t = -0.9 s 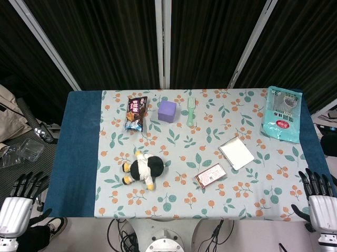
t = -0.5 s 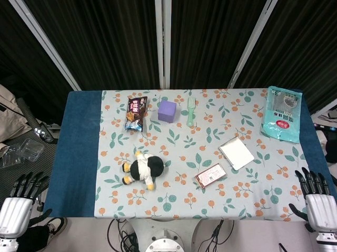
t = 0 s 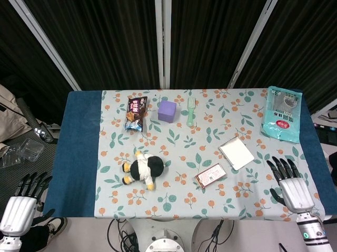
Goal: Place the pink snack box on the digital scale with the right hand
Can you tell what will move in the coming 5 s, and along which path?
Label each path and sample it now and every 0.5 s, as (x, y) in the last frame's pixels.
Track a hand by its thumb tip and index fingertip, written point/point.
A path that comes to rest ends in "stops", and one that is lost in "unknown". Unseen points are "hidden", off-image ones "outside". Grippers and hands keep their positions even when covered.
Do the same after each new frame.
pink snack box: (211, 176) (211, 176) (211, 176) (211, 176) (211, 176) (211, 176) (208, 176) (207, 174) (226, 158) (241, 150) (235, 148)
right robot hand: (271, 188)/(267, 161) (250, 189)/(242, 159) (241, 190)/(233, 160) (239, 183)/(230, 161) (238, 179)/(228, 159) (230, 180)/(219, 157) (213, 181)/(200, 159) (209, 181)/(199, 164) (228, 166)/(222, 149) (242, 157)/(236, 140) (241, 159)/(232, 130)

